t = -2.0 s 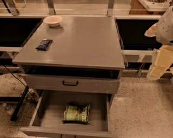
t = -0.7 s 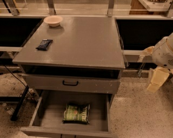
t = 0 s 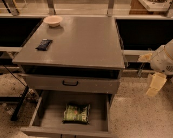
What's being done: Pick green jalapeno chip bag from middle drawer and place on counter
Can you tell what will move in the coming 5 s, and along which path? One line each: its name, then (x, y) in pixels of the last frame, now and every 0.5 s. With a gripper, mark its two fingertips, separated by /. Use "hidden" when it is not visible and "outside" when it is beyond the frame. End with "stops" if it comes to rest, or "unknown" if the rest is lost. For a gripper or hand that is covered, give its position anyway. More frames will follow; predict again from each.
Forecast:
robot gripper: (138, 60)/(149, 95) (134, 72)/(145, 112) (132, 76)/(144, 118) (128, 79)/(137, 117) (126, 80)/(133, 116) (125, 81)/(132, 116) (122, 84)/(126, 118) (117, 88)/(121, 121) (111, 92)/(117, 127) (108, 95)/(115, 130) (108, 95)/(114, 129)

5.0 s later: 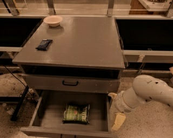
robot gripper: (108, 95)/(114, 129) (108, 94)/(111, 127) (106, 97)/(108, 129) (105, 97)/(105, 127) (99, 96)/(99, 124) (99, 96)/(98, 124) (96, 98)/(96, 125) (95, 99)/(95, 126) (94, 99)/(93, 127) (94, 99)/(92, 128) (93, 100)/(91, 128)

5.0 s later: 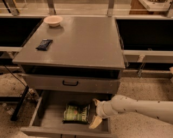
robot gripper: (93, 100)/(91, 128) (91, 100)/(88, 127) (89, 101)/(85, 127) (86, 101)/(82, 126) (84, 102)/(79, 126) (82, 103)/(77, 125) (80, 105)/(77, 123) (80, 107)/(76, 120) (80, 108)/(76, 120) (80, 107)/(77, 118) (82, 105)/(79, 115)

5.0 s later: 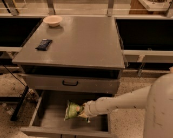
green jalapeno chip bag: (78, 111) (79, 108) (80, 107) (83, 106) (86, 108) (89, 109) (88, 108) (89, 106) (90, 104) (91, 102) (94, 98)
robot gripper: (82, 105)/(79, 115) (83, 104)/(80, 113) (84, 102)/(82, 112) (86, 101)/(84, 112) (89, 102)/(88, 113) (92, 103)/(91, 115) (92, 102)/(91, 114) (93, 100)/(91, 112) (94, 99)/(92, 110) (95, 96)/(93, 108) (99, 93)/(97, 105)

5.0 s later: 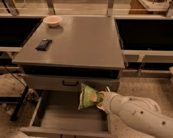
green jalapeno chip bag: (94, 98) (100, 93) (102, 89) (104, 86) (106, 79) (106, 73) (101, 69) (98, 68) (96, 65) (95, 61) (96, 59)
robot gripper: (99, 93)/(97, 105) (105, 87)/(102, 101) (107, 83)/(105, 98) (109, 80)/(106, 95) (112, 74)/(108, 89) (112, 68)/(108, 84) (106, 63)/(104, 79) (103, 62)/(101, 78) (101, 59)/(99, 74) (99, 55)/(98, 69) (100, 53)/(99, 67)

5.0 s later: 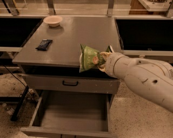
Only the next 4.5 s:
green jalapeno chip bag: (96, 59) (95, 54) (93, 53) (91, 52) (92, 45) (92, 45) (90, 47) stops
robot gripper: (100, 53)/(99, 67) (99, 48)/(97, 62) (98, 46)/(96, 59) (96, 45)/(94, 58) (97, 37)/(96, 51) (96, 38)/(95, 51) (94, 40)/(93, 53) (94, 41)/(92, 54) stops

